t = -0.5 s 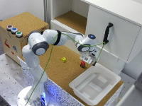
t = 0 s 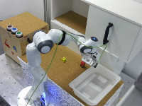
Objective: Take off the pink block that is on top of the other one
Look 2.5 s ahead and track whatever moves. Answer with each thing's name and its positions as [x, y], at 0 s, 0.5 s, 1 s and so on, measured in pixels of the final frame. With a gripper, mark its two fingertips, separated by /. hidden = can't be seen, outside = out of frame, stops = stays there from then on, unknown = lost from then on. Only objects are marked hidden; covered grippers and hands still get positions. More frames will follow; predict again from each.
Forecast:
pink block: [83, 63] [83, 63] [80, 63] [77, 63] stops
gripper: [90, 62]/[90, 62] [89, 62]/[89, 62] [84, 59]/[84, 59] [81, 56]/[81, 56] [83, 56]/[82, 55] [86, 57]/[80, 54]

